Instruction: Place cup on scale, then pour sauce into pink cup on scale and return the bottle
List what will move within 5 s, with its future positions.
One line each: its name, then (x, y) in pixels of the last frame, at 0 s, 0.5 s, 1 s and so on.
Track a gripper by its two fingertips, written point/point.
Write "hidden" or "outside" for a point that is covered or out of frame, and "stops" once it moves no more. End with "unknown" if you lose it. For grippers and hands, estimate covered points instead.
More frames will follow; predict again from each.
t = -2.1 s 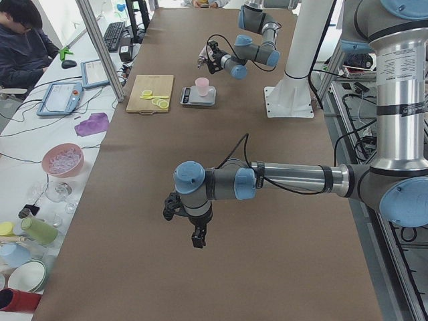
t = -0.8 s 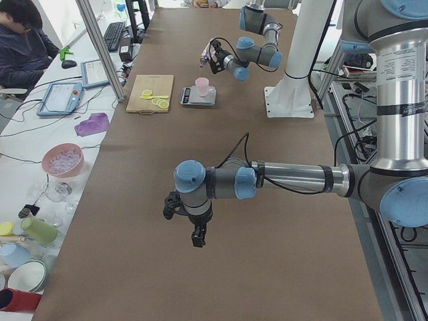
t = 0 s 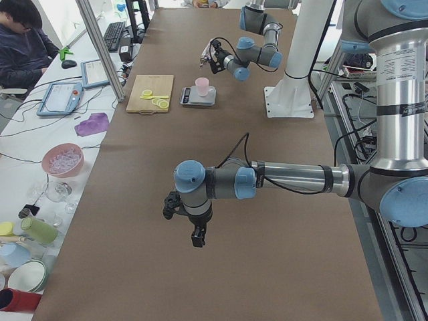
clear glass sauce bottle: (207, 54) (206, 54) (205, 54) (203, 53) (201, 52) (198, 49) (194, 44) (189, 38) (186, 32) (185, 27) (186, 24)
robot's right gripper: (213, 50)/(211, 41) (213, 50)/(210, 41) (212, 50)/(210, 41) (210, 52)/(208, 42) (208, 51)/(206, 41) (204, 49)/(202, 38) (200, 46)/(197, 35) (194, 45)/(192, 35) (190, 39)/(187, 30) (188, 33)/(186, 25) (191, 27)/(188, 21)

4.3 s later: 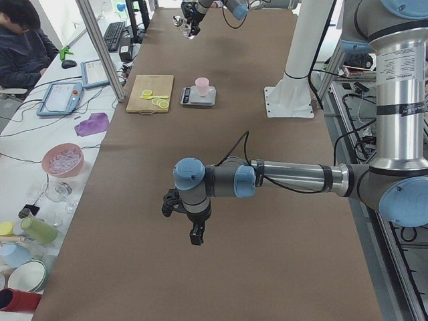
clear glass sauce bottle: (185, 27) (185, 25) (186, 23) (187, 22) (187, 25) (187, 27) (191, 31) (194, 34) (197, 36) stops
robot's right gripper: (189, 36)/(186, 28) (189, 28)/(187, 21) (192, 29)/(190, 22) (189, 34)/(186, 29) (187, 34)/(185, 30) (188, 36)/(188, 32) (191, 40)/(191, 35) (195, 44)/(195, 39) (199, 46)/(198, 42) stops

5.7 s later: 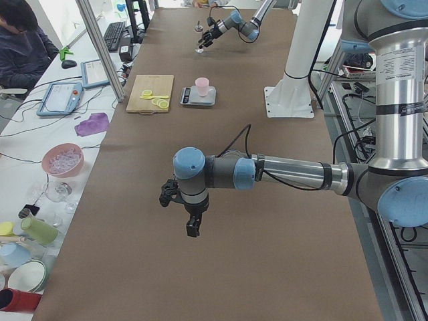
robot's right gripper: (199, 48)/(198, 43) (199, 48)/(198, 44) (199, 49)/(199, 44) (199, 49)/(199, 45) (200, 49)/(199, 44) (202, 50)/(201, 44) (202, 51)/(201, 44) (202, 50)/(201, 43) (206, 47)/(204, 40) (210, 43)/(208, 37) (209, 36)/(208, 30)

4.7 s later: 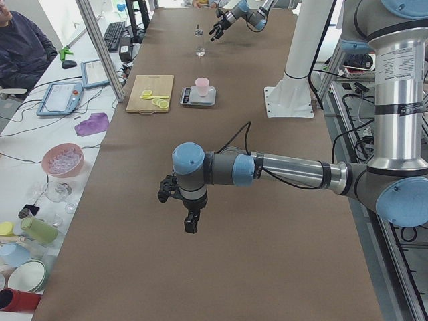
robot's left gripper: (194, 230)/(202, 208) (193, 229)/(201, 207) (193, 229)/(201, 207) (193, 230)/(201, 208) (194, 230)/(202, 208) (191, 226)/(198, 204) (190, 223)/(197, 201) stops
robot's right gripper: (210, 41)/(209, 35) (208, 30)/(207, 24) (203, 20)/(202, 14) (200, 15)/(200, 9) (203, 11)/(202, 5) (205, 11)/(205, 5) (207, 11)/(206, 5) stops

